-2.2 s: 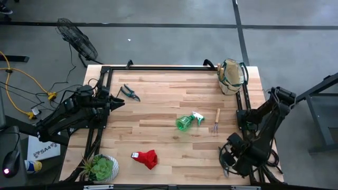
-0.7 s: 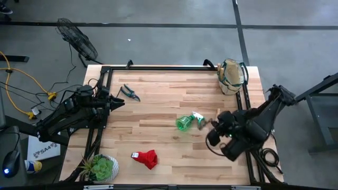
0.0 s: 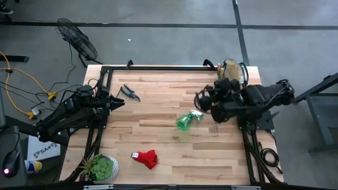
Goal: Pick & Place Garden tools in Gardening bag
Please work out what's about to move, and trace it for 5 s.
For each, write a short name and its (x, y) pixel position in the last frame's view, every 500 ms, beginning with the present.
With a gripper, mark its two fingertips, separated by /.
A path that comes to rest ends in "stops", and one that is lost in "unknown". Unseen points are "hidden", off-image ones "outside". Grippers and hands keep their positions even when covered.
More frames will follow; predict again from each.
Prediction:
dark-handled garden snips: (201, 104) (206, 93) (214, 92) (221, 91) (225, 90) (229, 90) (231, 89) (234, 88) (236, 88) stops
robot's right gripper: (208, 87)/(208, 87) (214, 75)/(214, 75) (221, 72)/(221, 72) (227, 73)/(227, 73) (233, 75)/(233, 75) (241, 76)/(241, 76) (248, 77)/(248, 77) (253, 72)/(253, 72) (255, 67)/(255, 67) (254, 67)/(254, 67) (251, 66)/(251, 66)

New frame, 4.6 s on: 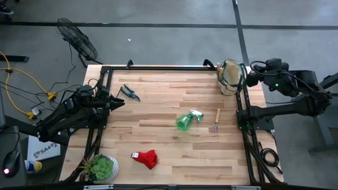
robot's right gripper: (253, 67)/(253, 67) (251, 66)/(251, 66) (249, 65)/(249, 65) (248, 66)/(248, 66) (244, 71)/(244, 71) (242, 81)/(242, 81) (243, 84)/(243, 84) (241, 86)/(242, 86) (238, 81)/(246, 80) (239, 76)/(248, 75) (221, 82)/(229, 78)

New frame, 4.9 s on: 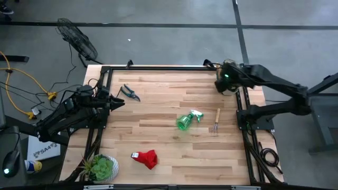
beige and green gardening bag: (230, 78) (230, 78) (230, 78) (230, 78) (229, 78) (229, 79) (229, 79) (225, 81) (219, 84) (206, 90) (190, 91)
dark-handled garden snips: (236, 89) (236, 89) (236, 89) (236, 89) (233, 90) (231, 91) (231, 91) (225, 93) (217, 96) (201, 100) (182, 100)
robot's right gripper: (223, 82)/(230, 78) (221, 83)/(228, 78) (222, 85)/(228, 80) (224, 86)/(227, 83) (225, 85)/(225, 85) (224, 85)/(224, 84) (224, 87)/(227, 83) (226, 85)/(226, 85) (214, 89)/(214, 89) (198, 93)/(198, 93) (181, 99)/(181, 99)

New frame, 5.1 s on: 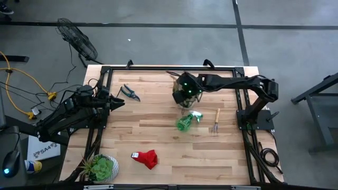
beige and green gardening bag: (186, 91) (185, 88) (184, 84) (185, 82) stops
dark-handled garden snips: (178, 100) (172, 96) (168, 89) (168, 86) (168, 82) stops
robot's right gripper: (178, 98)/(178, 98) (173, 89)/(174, 89) (174, 79)/(174, 79) (175, 76)/(175, 76) (173, 76)/(177, 75) (172, 75)/(178, 74) (173, 82)/(177, 79) (191, 99)/(194, 93) (202, 108)/(206, 105) (207, 116)/(213, 115) (214, 115)/(221, 115)

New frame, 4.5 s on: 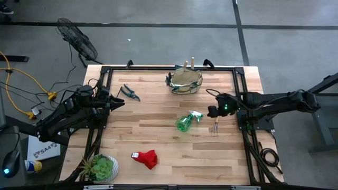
wooden-handled mini rake: (217, 121) (217, 121) (217, 121) (217, 121) (217, 121) (218, 120) hidden hidden hidden (201, 99) (201, 101)
robot's left gripper: (124, 101)/(125, 104) (124, 101)/(125, 104) (124, 101)/(125, 104) (124, 101)/(125, 104) (124, 101)/(125, 104) (124, 100)/(125, 103) (124, 100)/(125, 102) (125, 98)/(126, 100) (137, 90)/(135, 92) (160, 91)/(157, 94) (184, 94)/(179, 98)
robot's right gripper: (207, 116)/(213, 115) (214, 115)/(221, 115) (212, 116)/(219, 117) (211, 121)/(218, 122) (212, 123)/(219, 124) (216, 123)/(218, 124) (216, 124)/(217, 124) (205, 116)/(206, 116) (193, 111)/(192, 110) (198, 103)/(197, 102) (200, 106)/(199, 105)

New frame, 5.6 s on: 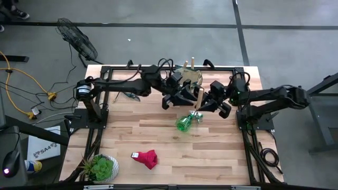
wooden-handled mini rake: (199, 103) (193, 103) (191, 106) (190, 105) (187, 101) (184, 96) (180, 92) (177, 87) (176, 86) stops
robot's left gripper: (198, 100)/(194, 104) (199, 101)/(195, 105) (197, 108)/(195, 109) (196, 109)/(195, 110) (190, 97)/(190, 99) (187, 92)/(187, 94) (184, 88)/(185, 90) (180, 79)/(182, 81) stops
robot's right gripper: (198, 110)/(197, 108) (194, 108)/(192, 107) (191, 108)/(190, 107) (190, 112)/(187, 110) (190, 112)/(188, 110) (194, 95)/(194, 92) (192, 94)/(193, 87) (183, 86)/(187, 80) (175, 82)/(180, 76) stops

